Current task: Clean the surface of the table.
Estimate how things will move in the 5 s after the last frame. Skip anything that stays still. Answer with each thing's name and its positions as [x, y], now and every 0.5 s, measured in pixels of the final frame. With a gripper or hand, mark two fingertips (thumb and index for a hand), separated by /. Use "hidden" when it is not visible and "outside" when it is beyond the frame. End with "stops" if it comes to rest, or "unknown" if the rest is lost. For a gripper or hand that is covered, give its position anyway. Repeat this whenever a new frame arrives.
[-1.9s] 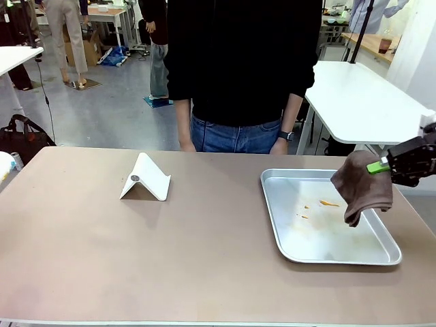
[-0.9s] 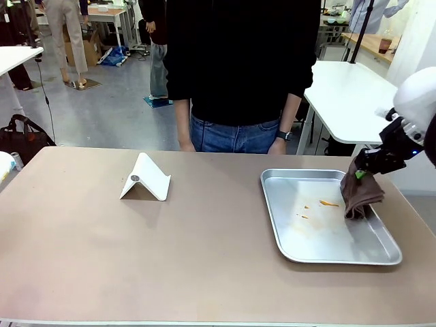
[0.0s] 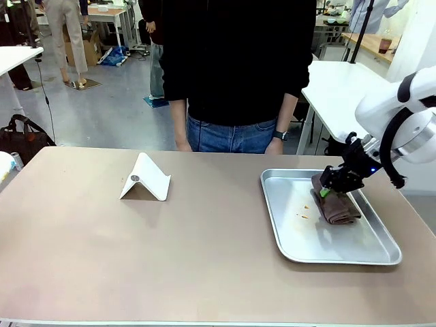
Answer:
brown towel: [335, 200] [322, 206] [308, 212] [308, 212] [316, 207] [327, 204] [338, 191] [359, 175] [401, 184] [416, 190] [417, 190]
hand on the left: [191, 157]/[186, 163] [191, 157]/[186, 164] [191, 157]/[186, 164] [192, 157]/[187, 164] [194, 157]/[189, 164] [196, 157]/[191, 164] [200, 156]/[196, 163] [205, 152]/[201, 159] [206, 148]/[202, 154] [196, 147]/[192, 153] [176, 146]/[172, 152]
hand on the right: [266, 155]/[270, 162] [266, 156]/[270, 162] [267, 156]/[271, 163] [268, 156]/[272, 163] [269, 157]/[273, 163] [271, 156]/[275, 163] [273, 155]/[277, 162] [275, 153]/[279, 160] [276, 151]/[280, 158] [261, 150]/[265, 156] [248, 149]/[252, 155]
robot's right gripper: [324, 197]/[321, 196] [310, 204]/[307, 203] [293, 212]/[291, 212] [291, 214]/[288, 214] [301, 210]/[298, 210] [324, 205]/[321, 204] [336, 190]/[333, 188] [360, 164]/[361, 160] [414, 171]/[417, 167] outside [433, 179]/outside

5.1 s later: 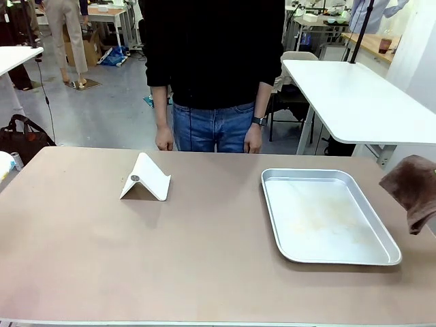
brown towel: [416, 190] [416, 191] [417, 191] [399, 183] [353, 163] [268, 163] [253, 184] [239, 182] [220, 189] [214, 195] [217, 195]
lint roller with black handle: [1, 166] [1, 166] [2, 165] [12, 157] [38, 138] [101, 139] [121, 141] [133, 160] [137, 163] [145, 163] [147, 167]
hand on the left: [172, 146]/[168, 152] [181, 147]/[176, 153] [181, 147]/[177, 153] [182, 147]/[178, 153] [181, 147]/[177, 153] [183, 147]/[178, 153] stops
robot's left gripper: outside outside outside outside outside [79, 130]/[76, 137] [103, 133]/[100, 140] [111, 147]/[107, 153] [124, 156]/[119, 161] [136, 154]/[131, 157] [139, 159]/[134, 163]
robot's right gripper: [433, 179]/outside [433, 180]/outside [433, 180]/outside [429, 176]/[433, 172] [356, 148]/[358, 143] [268, 151]/[268, 146] [251, 171]/[251, 167] [242, 170]/[241, 166] [211, 174]/[210, 170] [211, 185]/[209, 182] [214, 183]/[213, 179]

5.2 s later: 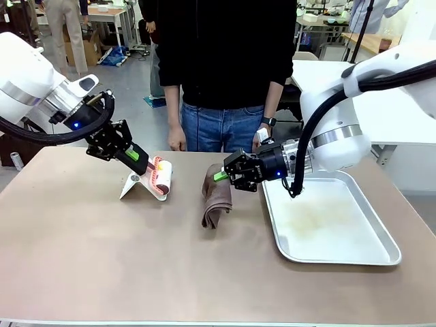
brown towel: [217, 194] [211, 193] [213, 199] [213, 200] [214, 200] [215, 202] [216, 205] [217, 207] [218, 208] [223, 211] [222, 211]
robot's left gripper: [138, 160]/[132, 164] [138, 161]/[133, 165] [140, 163]/[134, 166] [139, 164]/[134, 167] [142, 161]/[137, 165] [141, 163]/[136, 166] [142, 163]/[136, 166] [142, 163]/[136, 166] [146, 156]/[127, 167] [145, 151]/[123, 164] [131, 136]/[107, 151]
robot's right gripper: [215, 182]/[213, 179] [210, 181]/[208, 178] [211, 187]/[209, 184] [211, 187]/[210, 184] [212, 187]/[210, 184] [221, 191]/[219, 188] [223, 200]/[221, 197] [224, 200]/[220, 197] [229, 203]/[218, 192] [238, 202]/[219, 186] [255, 182]/[229, 173]

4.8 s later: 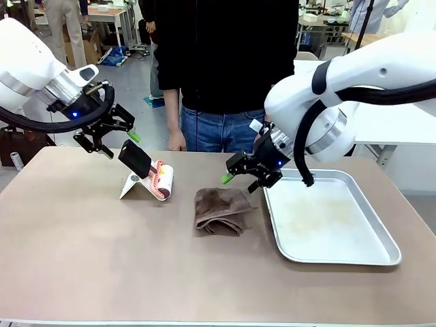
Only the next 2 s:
robot's left gripper: [139, 143]/[115, 157] [106, 125]/[83, 144] [35, 147]/[22, 174] outside outside
robot's right gripper: [247, 193]/[224, 181] [267, 171]/[242, 157] [298, 187]/[285, 159] [359, 186]/[371, 147] [371, 182]/[389, 143]

